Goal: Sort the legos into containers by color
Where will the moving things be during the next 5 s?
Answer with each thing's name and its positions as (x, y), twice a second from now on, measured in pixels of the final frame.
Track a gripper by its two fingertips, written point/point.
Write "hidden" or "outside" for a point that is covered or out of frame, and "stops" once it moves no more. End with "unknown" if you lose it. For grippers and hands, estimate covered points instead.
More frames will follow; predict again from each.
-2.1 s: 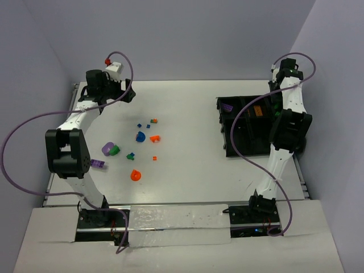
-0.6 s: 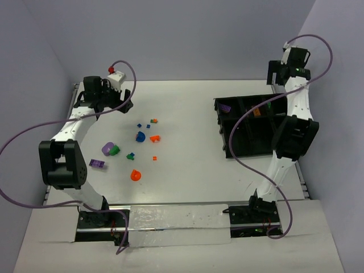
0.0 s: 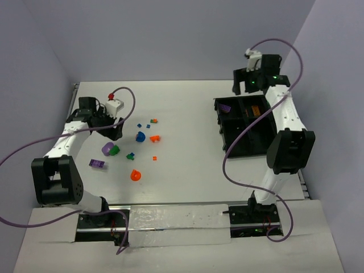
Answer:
rounded purple lego: (108, 148) (108, 148) hidden (109, 148) (117, 143) (133, 126) (150, 109) (160, 98) (161, 99) (175, 98) (166, 108)
green lego brick: (114, 151) (114, 151) (114, 151) (115, 150) (119, 147) hidden hidden hidden hidden (181, 101) (172, 110)
robot's left gripper: (109, 128)/(122, 135) (98, 141)/(110, 150) (102, 145)/(117, 152) (106, 148)/(117, 152) (112, 139)/(122, 144) (140, 101)/(149, 110) (153, 96)/(162, 106) (156, 95)/(165, 104) (154, 90)/(167, 104) (147, 95)/(155, 108) (154, 105)/(157, 117)
robot's right gripper: (234, 90)/(250, 85) (218, 96)/(233, 91) (213, 92)/(229, 87) (206, 94)/(220, 90) (190, 95)/(203, 95) (170, 95)/(180, 95) (164, 98)/(172, 98) (161, 101)/(166, 100) (163, 101)/(166, 101) (180, 103)/(182, 101) (170, 116)/(169, 110)

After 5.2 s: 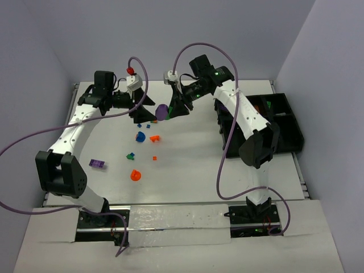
rounded purple lego: (162, 112) (162, 112) (159, 110) (153, 106) (151, 96) (152, 96) (153, 96) (158, 97) (162, 100) (162, 99) (162, 96)
green lego brick: (169, 114) (169, 113) (172, 112) (202, 105) hidden hidden hidden (273, 110) hidden (273, 110) (273, 110)
robot's left gripper: (155, 104)/(157, 118) (160, 104)/(160, 116) (163, 108)/(163, 113) (154, 103)/(156, 108) (151, 92)/(155, 95) (151, 92)/(155, 96) (152, 92)/(156, 96) (159, 95)/(162, 98) (165, 97)/(166, 102) (163, 94)/(164, 98) (163, 91)/(164, 96)
robot's right gripper: (169, 117)/(168, 111) (169, 117)/(168, 111) (167, 116)/(167, 110) (198, 109)/(199, 103) (270, 90)/(276, 88) (275, 97)/(281, 95) (271, 101)/(284, 97) (256, 78)/(272, 74) (182, 95)/(187, 82) (171, 102)/(172, 88) (164, 102)/(164, 89)

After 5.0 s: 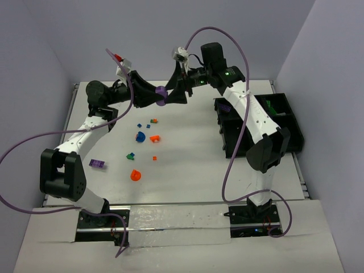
rounded purple lego: (162, 96) (161, 93) (193, 87) hidden hidden hidden (230, 115) stops
robot's left gripper: (163, 91)/(164, 96) (163, 88)/(164, 93) (139, 73)/(149, 81) (122, 90)/(138, 96) (108, 104)/(126, 107) (83, 121)/(100, 128) (77, 142)/(86, 156) (95, 153)/(97, 170) (99, 155)/(98, 170) (99, 161)/(97, 169) (101, 161)/(101, 166)
robot's right gripper: (164, 102)/(163, 90) (161, 100)/(161, 95) (190, 90)/(193, 85) (230, 101)/(235, 98) (232, 107)/(237, 104) (230, 110)/(239, 102) (224, 101)/(237, 89) (222, 94)/(236, 84) (222, 96)/(236, 85) (224, 98)/(238, 87) (226, 98)/(240, 88)

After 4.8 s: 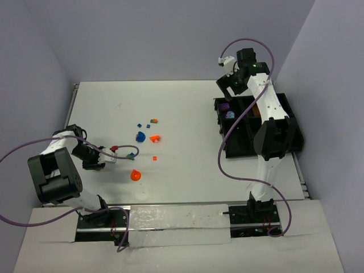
long purple lego brick: hidden (120, 102) (144, 97) (155, 95) (158, 97) (156, 96) (162, 94) (168, 95) (168, 94) (168, 95) (166, 97)
white lego brick: hidden (123, 105) (149, 100) (161, 98) (164, 100) (184, 102) (242, 109) (287, 122) (291, 123) (286, 129) hidden
robot's left gripper: (101, 164)/(100, 170) (112, 110)/(114, 116) (151, 92)/(153, 96) (160, 92)/(161, 97) (163, 95)/(163, 99) (161, 94)/(162, 99) (165, 88)/(168, 93) (170, 91)/(172, 96) (169, 92)/(172, 96) (170, 92)/(172, 96) (169, 96)/(171, 100)
robot's right gripper: (227, 99)/(241, 89) (211, 88)/(223, 79) (172, 101)/(175, 87) (167, 103)/(167, 92) (163, 104)/(162, 98) (171, 105)/(171, 99) (251, 106)/(256, 103) (286, 121)/(292, 118) (287, 122)/(294, 120) (282, 120)/(295, 115) (222, 85)/(235, 77)

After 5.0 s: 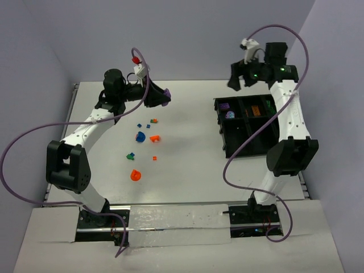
long purple lego brick: (166, 97) (166, 103) (166, 105) (167, 107) (168, 107) (167, 107) (190, 96) (227, 104) (227, 109) (227, 112) (227, 113)
robot's left gripper: (169, 94)/(171, 98) (170, 101)/(171, 106) (171, 103)/(171, 109) (170, 105)/(171, 111) (172, 105)/(172, 111) (172, 105)/(172, 111) (158, 95)/(163, 111) (139, 89)/(152, 99) (134, 100)/(148, 106) (125, 121)/(139, 129) (134, 136)/(139, 144)
robot's right gripper: (228, 85)/(242, 77) (183, 97)/(186, 88) (170, 110)/(170, 98) (170, 110)/(171, 97) (169, 110)/(169, 98) (169, 109)/(169, 102) (184, 100)/(186, 94) (229, 100)/(233, 96) (227, 105)/(231, 102) (224, 108)/(234, 100) (221, 96)/(234, 86)

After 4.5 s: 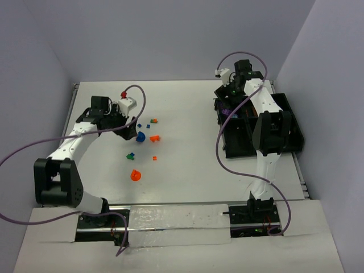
angular orange lego: (155, 138) (155, 138) (155, 138) (155, 136) (159, 127) (165, 118) (166, 124) (166, 127) (166, 129) (167, 130) (187, 125)
robot's left gripper: (125, 125)/(137, 134) (138, 135)/(142, 143) (149, 133)/(152, 140) (155, 135)/(157, 141) (159, 135)/(159, 135) (166, 120)/(166, 120) (167, 129)/(167, 129) (166, 129)/(166, 129) (166, 129)/(166, 131) (168, 120)/(164, 137) (154, 104)/(159, 124)
robot's right gripper: (224, 108)/(235, 98) (219, 95)/(232, 85) (213, 97)/(226, 89) (213, 98)/(226, 89) (209, 105)/(219, 96) (191, 117)/(192, 108) (177, 128)/(175, 119) (171, 130)/(169, 122) (169, 133)/(168, 129) (168, 132)/(168, 132) (191, 128)/(191, 128)

